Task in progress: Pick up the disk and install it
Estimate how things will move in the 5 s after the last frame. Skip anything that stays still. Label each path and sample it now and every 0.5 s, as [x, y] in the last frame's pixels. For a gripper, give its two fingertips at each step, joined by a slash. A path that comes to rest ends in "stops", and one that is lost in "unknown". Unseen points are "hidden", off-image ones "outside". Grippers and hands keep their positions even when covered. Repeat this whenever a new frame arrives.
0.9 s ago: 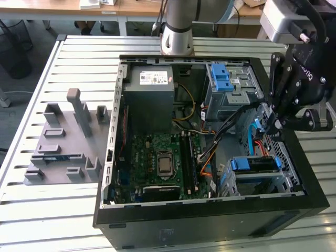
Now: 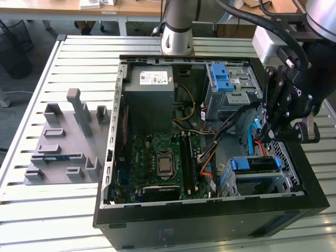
black two-finger gripper: [257, 137]/[261, 142] [257, 136]/[261, 141] [257, 136]/[261, 141] [257, 136]/[261, 141] [257, 136]/[261, 140] [257, 135]/[261, 140] [256, 134]/[260, 139] [256, 133]/[260, 138] stops

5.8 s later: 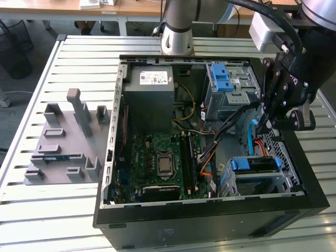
black two-finger gripper: [256, 129]/[260, 133] [256, 128]/[260, 133] [256, 128]/[260, 132] [256, 127]/[260, 132] [256, 126]/[260, 130] [257, 124]/[260, 129] [257, 124]/[260, 129] [256, 123]/[260, 131] stops

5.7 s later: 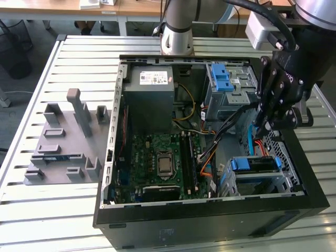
black two-finger gripper: [254, 124]/[258, 137] [254, 125]/[258, 137] [254, 126]/[257, 138] [254, 127]/[257, 138] [254, 129]/[257, 138] [253, 132]/[256, 140] [252, 135]/[256, 142] [252, 135]/[256, 142] [252, 136]/[255, 143] stops

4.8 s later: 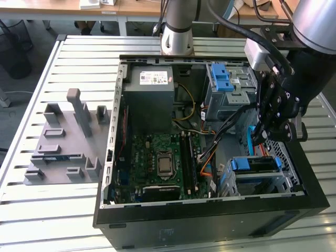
black two-finger gripper: [252, 137]/[255, 144] [252, 138]/[255, 145] [252, 139]/[255, 146] [252, 140]/[255, 148] [252, 141]/[255, 149] [251, 141]/[255, 149] [251, 142]/[255, 150] [251, 144]/[255, 152] [251, 145]/[255, 153] [252, 145]/[255, 154] [252, 148]/[255, 157]

